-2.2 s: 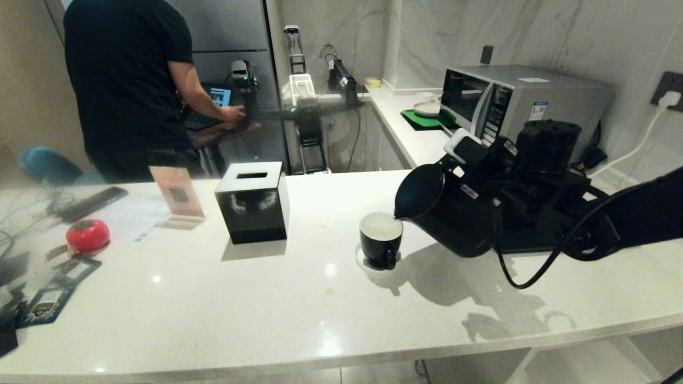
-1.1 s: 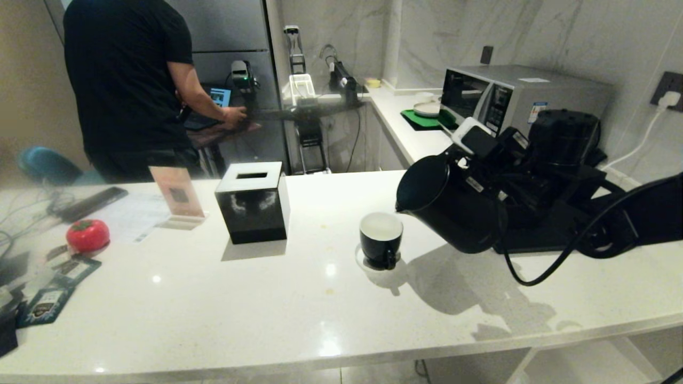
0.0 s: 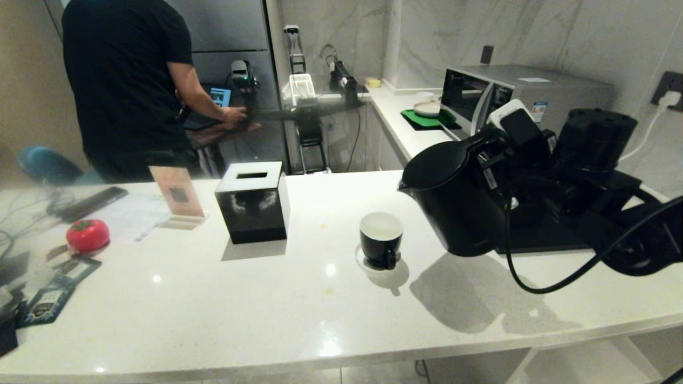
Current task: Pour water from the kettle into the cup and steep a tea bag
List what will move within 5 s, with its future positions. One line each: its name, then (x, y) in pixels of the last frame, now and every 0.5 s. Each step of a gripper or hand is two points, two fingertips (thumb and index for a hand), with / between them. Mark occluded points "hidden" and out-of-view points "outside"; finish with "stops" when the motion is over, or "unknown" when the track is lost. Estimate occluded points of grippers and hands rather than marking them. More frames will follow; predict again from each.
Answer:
black electric kettle: (461, 193) (487, 183) (527, 180) (565, 184) (602, 187) (638, 190) (644, 189) (638, 187) (625, 184) (613, 184) (605, 185)
human hand on the right: (242, 108)/(245, 114) (242, 108)/(246, 114) (243, 108)/(246, 114) (244, 109)/(247, 115) (245, 110)/(248, 116) (245, 110)/(248, 117) (232, 100)/(236, 104) (222, 91)/(227, 94) (213, 84)/(221, 88) (211, 86)/(218, 89) (210, 86)/(218, 95)
robot's right gripper: (489, 142)/(503, 135) (524, 135)/(539, 129) (574, 134)/(592, 131) (625, 139)/(645, 138) (678, 150)/outside outside outside outside outside (671, 170)/outside (658, 171)/(672, 176)

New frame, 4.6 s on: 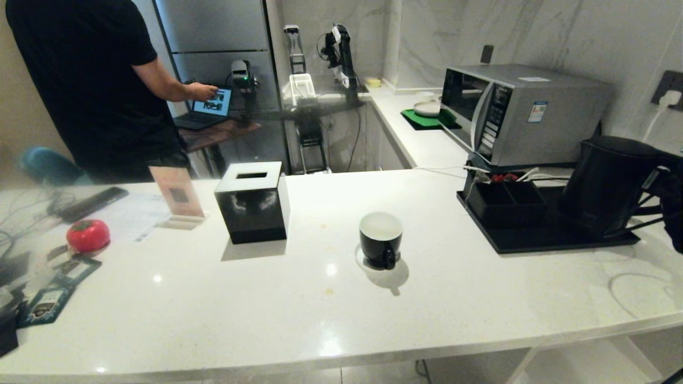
black electric kettle: (610, 185) (604, 185) (599, 187) (596, 187) (593, 186) stops
human hand on the right: (210, 86)/(218, 90) (210, 86)/(218, 96) (211, 85)/(214, 97) (216, 90)/(213, 99) (215, 85)/(213, 94) (217, 90)/(216, 99) (211, 70)/(218, 83) (208, 64)/(219, 75) (217, 92)/(219, 102) (213, 94)/(215, 103) (210, 97)/(211, 104)
robot's right gripper: (668, 171)/(682, 175) (655, 172)/(669, 176) (648, 176)/(662, 180) (640, 175)/(654, 179) (637, 176)/(650, 180) (636, 177)/(649, 181) (635, 178)/(649, 182) (624, 174)/(661, 186) (617, 179)/(663, 193) (618, 179)/(668, 195) (620, 186)/(673, 202)

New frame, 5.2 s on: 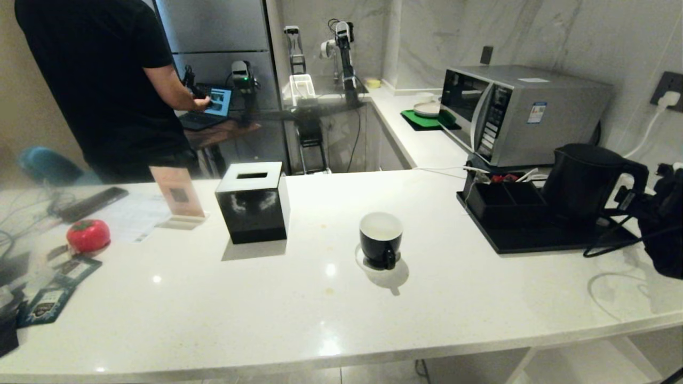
human hand on the right: (208, 98)/(209, 105) (213, 87)/(219, 99) (210, 62)/(215, 70) (218, 73)/(224, 81) (215, 69)/(222, 79) (222, 83)/(225, 93) (231, 94)/(231, 101) (236, 99)/(237, 107) stops
robot's right gripper: (622, 188)/(677, 206) (629, 197)/outside (638, 211)/outside (658, 229)/outside outside outside outside outside outside stops

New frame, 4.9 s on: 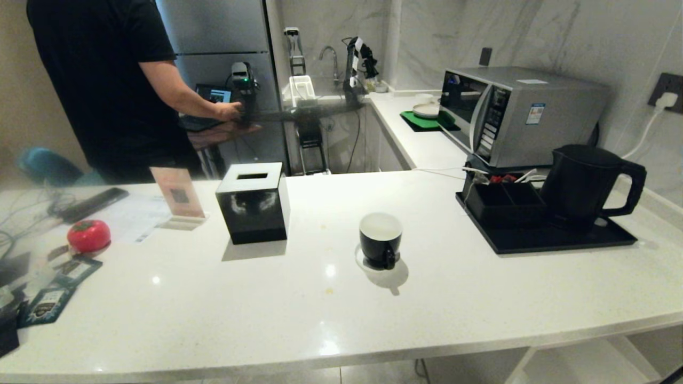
human hand on the right: (239, 103)/(240, 111) (237, 102)/(238, 109) (227, 93)/(228, 99) (216, 79)/(219, 86) (201, 69)/(205, 76) (183, 66)/(187, 74) (178, 82)/(179, 90) (174, 97)/(171, 106) (178, 100)/(174, 108) (181, 103)/(178, 111) (185, 106)/(181, 113)
robot's right gripper: outside outside outside outside outside (646, 171)/(647, 171) (570, 139)/(571, 139) (542, 146)/(543, 146) (532, 153)/(533, 153) (514, 161)/(531, 158) (493, 160)/(526, 155)

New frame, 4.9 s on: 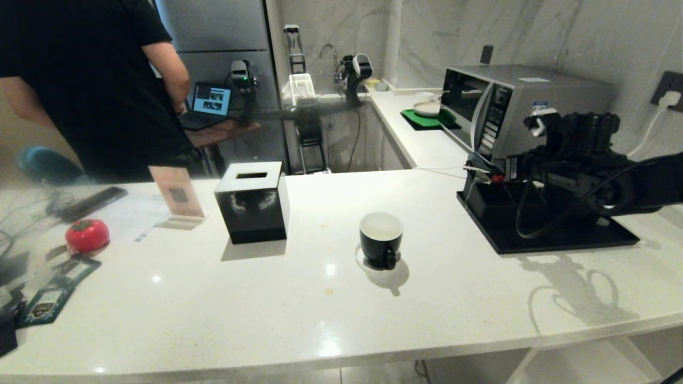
human hand on the right: (185, 106)/(180, 113) (187, 106)/(182, 113) (189, 108)/(185, 115) (192, 110)/(187, 118) (196, 118)/(191, 126) (195, 124)/(190, 132) (186, 123)/(180, 131) (177, 120)/(169, 129) (172, 119)/(164, 128) (174, 120)/(167, 130) (181, 127)/(173, 137)
human hand on the left: outside outside outside (35, 133)/(30, 138) (65, 136)/(59, 140) outside outside outside outside outside outside
robot's right gripper: (496, 159)/(527, 155) (483, 166)/(520, 160) (481, 172)/(519, 167) (479, 172)/(518, 168) (476, 174)/(515, 170) (475, 173)/(514, 169) (475, 174)/(514, 170) (481, 174)/(501, 172) (490, 174)/(491, 174) (491, 171)/(492, 171) (493, 164)/(495, 164)

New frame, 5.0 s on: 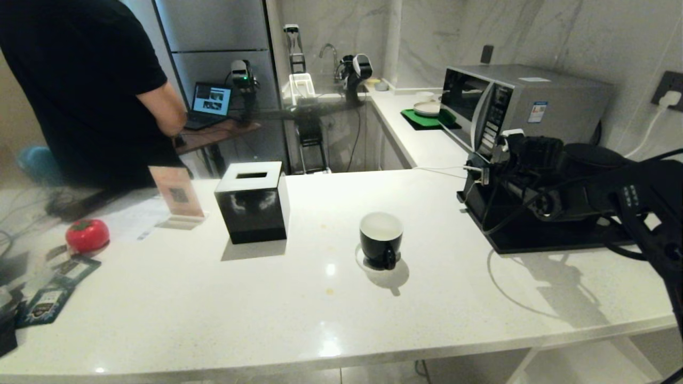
tea bag with string and tag: (486, 175) (488, 172) (491, 168) (495, 164) (502, 159) (506, 152) (503, 143) (499, 134) (489, 129) (467, 123) (445, 118)
human hand on the right: (181, 127)/(173, 137) (173, 129)/(167, 142) (157, 131)/(152, 143) (151, 133)/(147, 145) (152, 135)/(148, 147) (133, 129)/(131, 141) (79, 111)/(77, 124) (41, 105)/(43, 118) (48, 123)/(54, 133) (63, 138)/(67, 147) (73, 150)/(74, 159)
human hand on the left: outside outside outside outside outside outside outside (13, 132)/(12, 140) (14, 138)/(17, 150) (17, 144)/(20, 155) (22, 151)/(26, 162)
robot's right gripper: (493, 164)/(495, 164) (496, 160)/(497, 160) (499, 156)/(500, 156) (503, 153)/(504, 153) (508, 146)/(509, 146) (516, 137)/(518, 137) (512, 127)/(514, 127) (501, 120)/(503, 119) (491, 114)/(492, 114) (467, 112)/(468, 112) (447, 110)/(448, 110)

